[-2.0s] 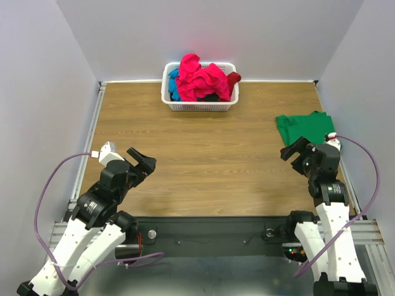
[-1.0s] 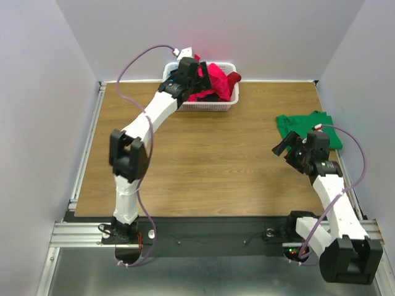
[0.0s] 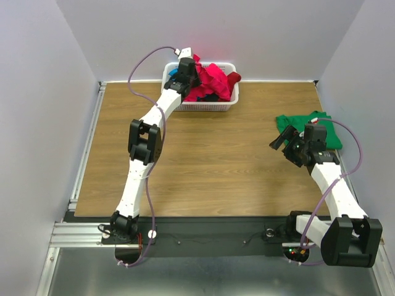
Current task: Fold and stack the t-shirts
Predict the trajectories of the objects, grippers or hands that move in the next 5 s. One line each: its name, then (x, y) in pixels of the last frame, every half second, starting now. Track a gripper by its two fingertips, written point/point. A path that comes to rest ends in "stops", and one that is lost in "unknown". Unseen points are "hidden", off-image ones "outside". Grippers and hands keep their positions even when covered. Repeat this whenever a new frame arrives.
pink t-shirt: (202, 81) (204, 70) (206, 78) (218, 154) (195, 217) (195, 217) (209, 193) (217, 178) (220, 175) stops
left gripper: (194, 77)/(190, 76) (200, 52)/(197, 51) (204, 44)/(202, 42) (186, 65)/(184, 63) (178, 133)/(141, 126) (156, 147)/(141, 159) (152, 148)/(139, 160) (152, 152)/(139, 164) (158, 164)/(144, 178) (167, 184)/(151, 199) (175, 181)/(154, 195)
right gripper: (272, 146)/(285, 154) (272, 147)/(284, 154) (272, 148)/(285, 155) (276, 149)/(289, 158) (272, 155)/(286, 162) (222, 186)/(238, 184) (236, 159)/(243, 161) (245, 148)/(259, 157) (245, 146)/(267, 157) (243, 138)/(256, 142) (233, 128)/(247, 132)

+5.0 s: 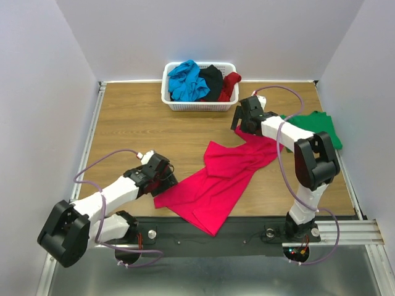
pink t-shirt: (221, 175) (221, 175) (222, 173) (226, 168) (226, 168) (229, 157) (221, 100) (236, 140) (216, 121) (247, 149) (240, 161)
left gripper: (175, 181)/(154, 195) (178, 176)/(150, 193) (175, 179)/(149, 200) (177, 185)/(151, 205) (172, 194)/(168, 198) (172, 171)/(170, 174) (130, 127)/(128, 132) (103, 136)/(103, 141) (90, 130)/(90, 135) (113, 124)/(114, 129) (148, 138)/(143, 144)
right gripper: (233, 128)/(247, 132) (231, 131)/(247, 134) (251, 117)/(254, 120) (266, 114)/(269, 117) (264, 113)/(267, 117) (270, 104)/(274, 107) (325, 85)/(326, 89) (328, 88)/(331, 92) (346, 90)/(348, 94) (345, 87)/(347, 91) (284, 102)/(289, 105)

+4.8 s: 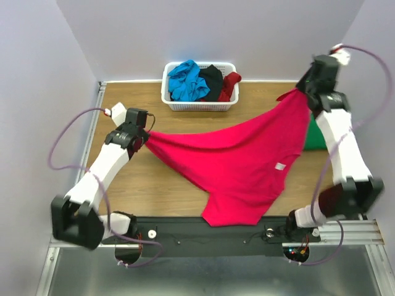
pink t-shirt: (242, 162) (236, 160) (231, 158) (231, 156) (228, 141) (229, 140) (229, 140) (229, 140) (229, 140) (222, 141) (215, 143)
left gripper: (149, 135)/(147, 139) (146, 142)/(137, 152) (144, 149)/(129, 164) (144, 148)/(128, 164) (143, 149)/(129, 165) (143, 149)/(131, 163) (143, 151)/(138, 158) (142, 153)/(139, 158) (140, 155)/(139, 159) (134, 143)/(133, 146) (120, 119)/(119, 122)
right gripper: (297, 86)/(299, 89) (264, 126)/(273, 129) (235, 162)/(251, 165) (237, 166)/(253, 169) (236, 140)/(257, 144) (243, 142)/(259, 145) (235, 154)/(249, 155) (224, 162)/(237, 167) (212, 168)/(224, 179) (224, 156)/(231, 164) (248, 133)/(250, 137)

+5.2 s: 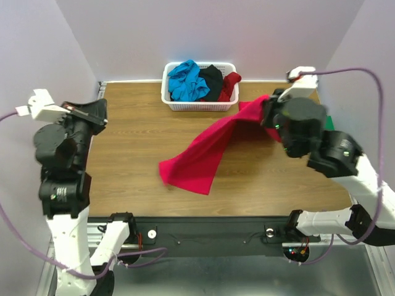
pink t-shirt: (218, 146) (238, 159) (239, 162) (239, 162) (234, 160) (218, 142) (218, 143) (218, 143) (218, 143) (219, 143) (225, 134)
left gripper: (105, 100)/(103, 102) (134, 138)/(133, 141) (151, 152)/(172, 167) (203, 162)/(208, 184) (206, 151)/(204, 154) (179, 118)/(176, 121) (183, 155)/(165, 159) (183, 174)/(156, 187) (182, 172)/(164, 182) (180, 171)/(174, 175) (159, 129)/(157, 133)
right gripper: (264, 117)/(265, 122) (257, 141)/(258, 146) (238, 141)/(240, 145) (253, 156)/(255, 159) (257, 163)/(259, 166) (245, 168)/(247, 171) (245, 168)/(247, 171) (247, 170)/(249, 174) (249, 170)/(251, 173) (251, 169)/(253, 173) (282, 128)/(283, 132)

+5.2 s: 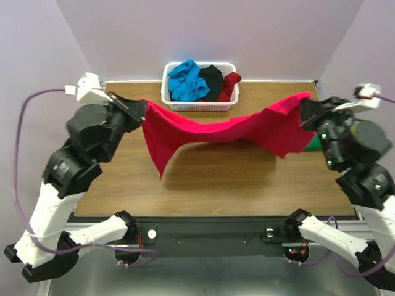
pink t-shirt: (228, 128) (222, 143) (242, 181) (221, 181) (209, 179) (209, 172) (209, 174) (208, 178) (207, 180) stops
left gripper: (147, 103)/(145, 108) (114, 96)/(112, 101) (101, 106)/(99, 110) (138, 114)/(136, 118) (158, 120)/(155, 123) (155, 114)/(152, 117) (153, 120)/(150, 123) (149, 128)/(145, 132) (147, 132)/(136, 141) (145, 132)/(129, 144) (142, 118)/(139, 133)
right gripper: (302, 102)/(302, 107) (346, 92)/(347, 96) (344, 98)/(347, 102) (286, 106)/(289, 109) (250, 115)/(253, 117) (251, 113)/(254, 115) (255, 127)/(258, 129) (257, 145)/(261, 147) (256, 159)/(261, 160) (252, 170)/(261, 170) (241, 167)/(256, 167)

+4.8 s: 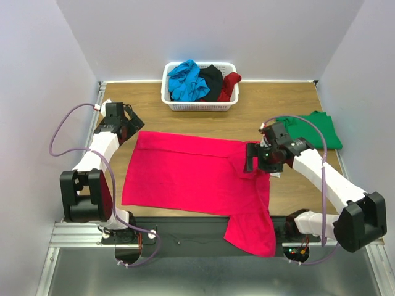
pink t-shirt: (207, 182) (207, 182) (206, 179) (204, 170) (202, 162) (201, 160) (205, 161) stops
left gripper: (143, 125)/(128, 138) (140, 109)/(154, 128) (145, 110)/(158, 128) (137, 110)/(152, 128) (130, 110)/(146, 127) (131, 126)/(147, 144) stops
right gripper: (248, 171)/(262, 170) (234, 161)/(249, 161) (246, 146)/(271, 151) (247, 146)/(268, 149) (249, 147)/(265, 147) (247, 153)/(264, 155) (267, 152)/(288, 160) (259, 144)/(273, 150) (252, 140)/(264, 144) (254, 141)/(261, 143) (259, 141)/(262, 143)

